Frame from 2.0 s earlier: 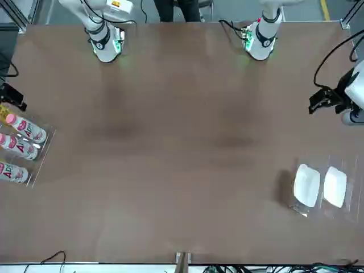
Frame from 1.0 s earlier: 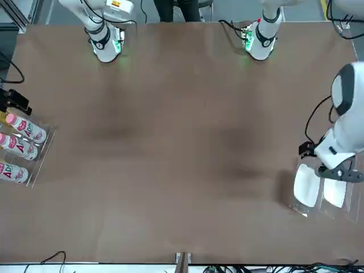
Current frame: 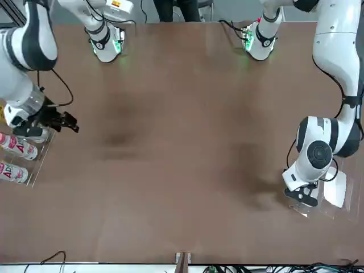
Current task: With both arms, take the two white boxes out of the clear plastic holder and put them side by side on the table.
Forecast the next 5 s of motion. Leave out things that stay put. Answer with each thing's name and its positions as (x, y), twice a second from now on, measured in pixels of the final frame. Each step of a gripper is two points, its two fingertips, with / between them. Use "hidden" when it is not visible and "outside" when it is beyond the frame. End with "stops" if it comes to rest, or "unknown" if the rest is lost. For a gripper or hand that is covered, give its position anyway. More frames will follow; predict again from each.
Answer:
white box: (307, 185) (307, 186) (299, 184) (258, 169) (209, 139) (181, 133) (172, 125) (169, 125) stops
left gripper: (76, 132)/(78, 127) (113, 137)/(115, 133) (135, 142)/(137, 137) (144, 142)/(147, 136) (142, 144)/(144, 137) (140, 145)/(143, 138) (140, 145)/(143, 138) (142, 145)/(145, 138) (148, 143)/(151, 136) (158, 138)/(161, 129) (164, 134)/(167, 125)
right gripper: (296, 189)/(312, 189) (297, 189)/(315, 189) (290, 187)/(306, 187) (249, 172)/(265, 172) (201, 140)/(216, 140) (173, 133)/(188, 133) (169, 128)/(183, 128) (192, 144)/(201, 141) (238, 161)/(244, 155) (285, 177)/(298, 176) (319, 186)/(335, 186)

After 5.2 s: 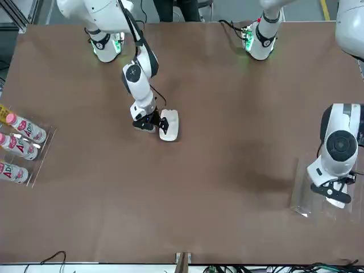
white box: (169, 125) (169, 125) (169, 125) (167, 129) (160, 136) (148, 144) (135, 156) (124, 173) (119, 185) (121, 187) (122, 187)
white box: (336, 188) (337, 190) (329, 187) (297, 171) (255, 150) (209, 132) (183, 128) (169, 130) stops
left gripper: (165, 134)/(168, 125) (163, 134)/(166, 124) (162, 133)/(166, 122) (159, 134)/(164, 125) (151, 139)/(156, 131) (138, 145)/(142, 139) (123, 155)/(129, 150) (111, 168)/(118, 164) (107, 177)/(117, 174) (110, 177)/(120, 175) (112, 177)/(122, 175)
right gripper: (328, 188)/(345, 188) (329, 190)/(346, 190) (320, 187)/(336, 188) (289, 172)/(305, 173) (248, 150)/(262, 151) (202, 130)/(216, 131) (177, 125)/(191, 125) (166, 126)/(181, 125) (199, 142)/(206, 142) (236, 146)/(240, 148) (266, 131)/(268, 130)

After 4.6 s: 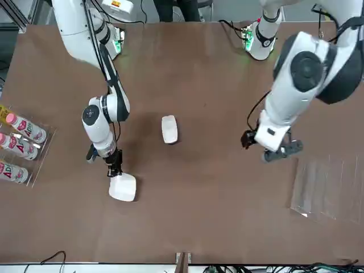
white box: (169, 129) (169, 129) (169, 129) (169, 129) (169, 129) (169, 129) (169, 129) (169, 129) (169, 129) (168, 131) (157, 140)
left gripper: (110, 177)/(121, 175) (112, 177)/(122, 175) (114, 177)/(123, 175) (130, 167)/(135, 163) (152, 151)/(155, 143) (164, 140)/(167, 131) (168, 136)/(171, 127) (168, 135)/(171, 126) (167, 135)/(171, 126) (165, 135)/(170, 126) (151, 143)/(157, 135)
right gripper: (243, 146)/(247, 148) (272, 128)/(274, 126) (302, 109)/(301, 103) (308, 104)/(306, 98) (306, 104)/(305, 97) (304, 106)/(303, 100) (305, 107)/(304, 101) (306, 107)/(304, 101) (307, 107)/(305, 101) (310, 108)/(309, 102) (316, 109)/(315, 103)

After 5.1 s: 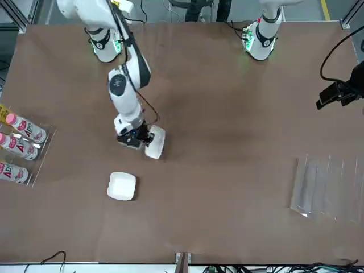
white box: (155, 142) (111, 156) (75, 171) (79, 178) (83, 182) (87, 182) (90, 182) stops
left gripper: (147, 145)/(154, 137) (100, 157)/(106, 153) (62, 168)/(73, 165) (67, 172)/(78, 171) (72, 174)/(83, 175) (77, 174)/(88, 174) (82, 172)/(93, 174) (83, 170)/(94, 171) (87, 166)/(97, 166) (90, 159)/(96, 155) (83, 151)/(86, 147)
right gripper: (318, 109)/(317, 103) (312, 108)/(311, 102) (312, 108)/(311, 102) (310, 107)/(309, 101) (309, 107)/(308, 101) stops

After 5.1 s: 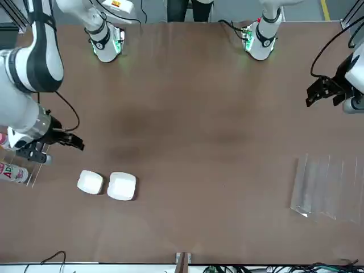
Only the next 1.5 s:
left gripper: (81, 150)/(84, 146) (56, 142)/(58, 137) (41, 135)/(44, 130) (37, 130)/(40, 125)

